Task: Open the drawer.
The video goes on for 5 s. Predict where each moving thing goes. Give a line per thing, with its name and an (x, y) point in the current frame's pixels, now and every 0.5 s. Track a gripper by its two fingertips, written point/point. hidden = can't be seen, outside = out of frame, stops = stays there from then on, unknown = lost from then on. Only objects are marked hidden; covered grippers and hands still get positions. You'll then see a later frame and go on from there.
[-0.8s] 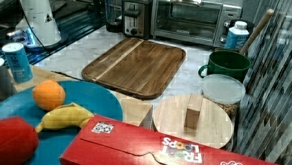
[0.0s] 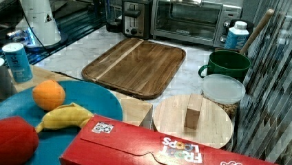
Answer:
black robot gripper: outside (133, 8)/(151, 0) (123, 20)/(141, 12) (110, 35)/(129, 26) (98, 50)/(117, 41) (95, 64)/(113, 55) (98, 78)/(115, 68) (99, 89)/(115, 79) (94, 88)/(113, 77) (93, 88)/(114, 79) (95, 89)/(118, 83)

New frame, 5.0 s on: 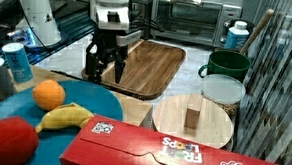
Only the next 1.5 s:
wooden drawer with black handle: (63, 122) (74, 113) (93, 95) (109, 81)
black robot gripper: (95, 89)/(118, 83) (108, 81)/(130, 77) (125, 69)/(143, 66) (138, 60)/(153, 58)

